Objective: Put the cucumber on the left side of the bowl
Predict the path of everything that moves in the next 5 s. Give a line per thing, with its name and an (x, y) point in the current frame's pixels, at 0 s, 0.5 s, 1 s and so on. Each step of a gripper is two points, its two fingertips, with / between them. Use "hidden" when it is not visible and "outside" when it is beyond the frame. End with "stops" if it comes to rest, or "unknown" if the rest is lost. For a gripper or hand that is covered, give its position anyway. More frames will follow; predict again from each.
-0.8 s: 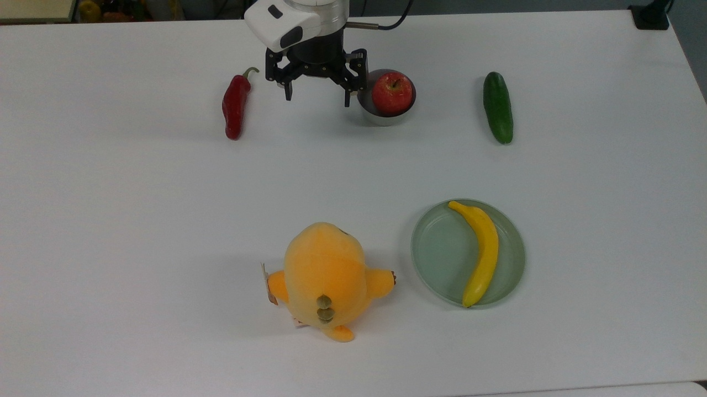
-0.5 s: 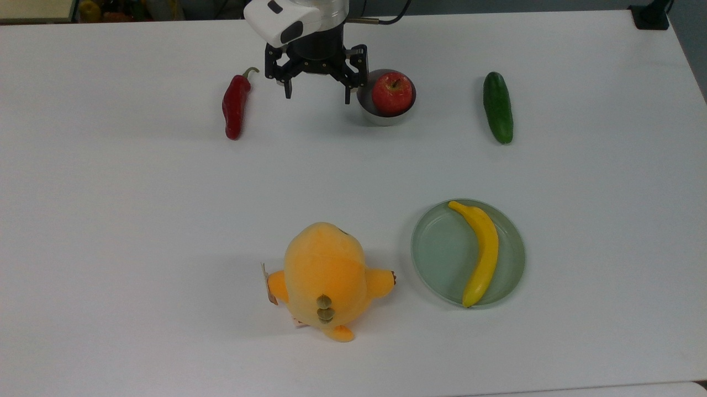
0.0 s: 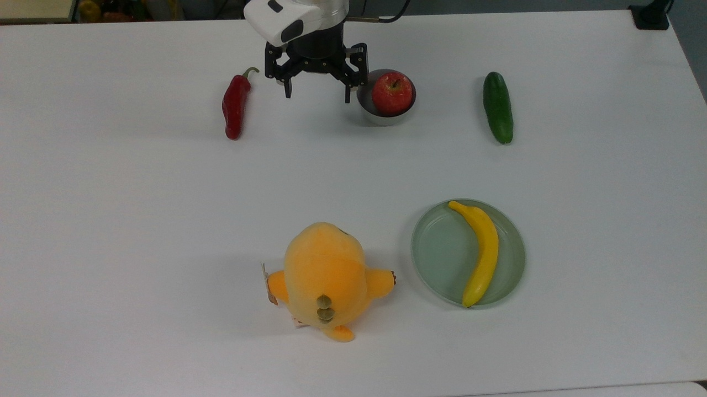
green cucumber: (498, 107) (498, 107) (498, 107) (498, 107) (498, 107) (498, 107) (496, 106) (482, 107) (449, 110) (439, 101) (433, 102)
gripper: (290, 94)/(344, 98) (312, 94)/(364, 97) (414, 75)/(466, 78) (471, 78)/(519, 79) (470, 91)/(514, 91) (475, 95)/(518, 94) (486, 103)/(508, 102) (472, 98)/(494, 97) (439, 104)/(461, 105) (427, 93)/(449, 94) (420, 93)/(449, 95)

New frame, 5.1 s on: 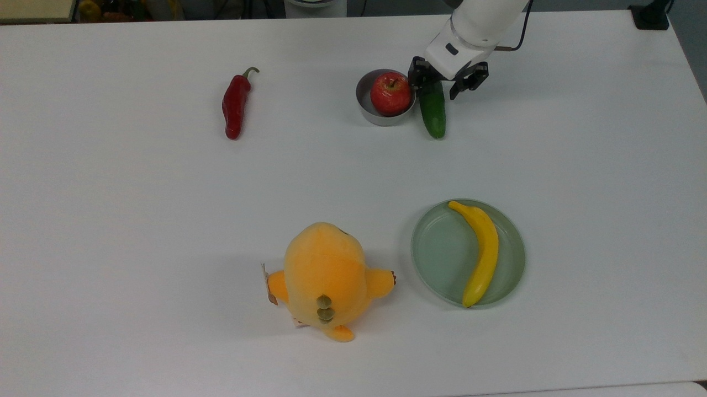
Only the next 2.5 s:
gripper: (419, 93)/(451, 95) (421, 91)/(463, 94) (437, 96)/(486, 98) (350, 113)/(402, 123) (319, 96)/(370, 109) (311, 95)/(362, 105)

